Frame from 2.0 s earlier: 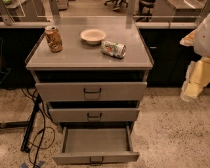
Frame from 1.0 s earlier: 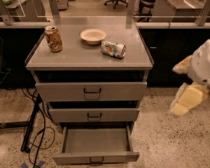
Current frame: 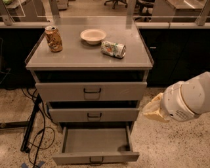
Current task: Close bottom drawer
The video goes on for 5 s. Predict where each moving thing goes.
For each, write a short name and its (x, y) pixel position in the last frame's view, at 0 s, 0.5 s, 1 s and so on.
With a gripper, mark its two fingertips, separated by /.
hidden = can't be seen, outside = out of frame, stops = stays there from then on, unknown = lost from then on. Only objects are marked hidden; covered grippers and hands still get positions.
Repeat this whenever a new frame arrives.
robot gripper with yellow fingers: (143, 110)/(143, 114) (140, 113)/(140, 117) (136, 118)/(136, 122) (131, 125)/(130, 129) (126, 133)/(125, 136) (126, 134)/(124, 137) (124, 139)/(123, 142) (128, 146)/(127, 148) (131, 151)/(130, 154) (125, 153)/(124, 156) (122, 155)/(121, 157)

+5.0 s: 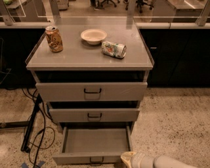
gray drawer with black handle: (96, 145) (96, 145) (96, 145) (96, 145) (96, 145) (96, 144) (96, 141) (97, 137) (97, 136) (97, 133) (96, 131)
robot gripper with yellow fingers: (122, 155)/(121, 157) (119, 157)/(118, 160) (117, 160)/(116, 162) (115, 160)/(114, 163) (115, 160)/(113, 163) (117, 158)/(113, 164) (124, 151)/(114, 167) (118, 149)/(108, 165) (113, 145)/(108, 152) (110, 137)/(107, 140) (110, 135)/(108, 138)

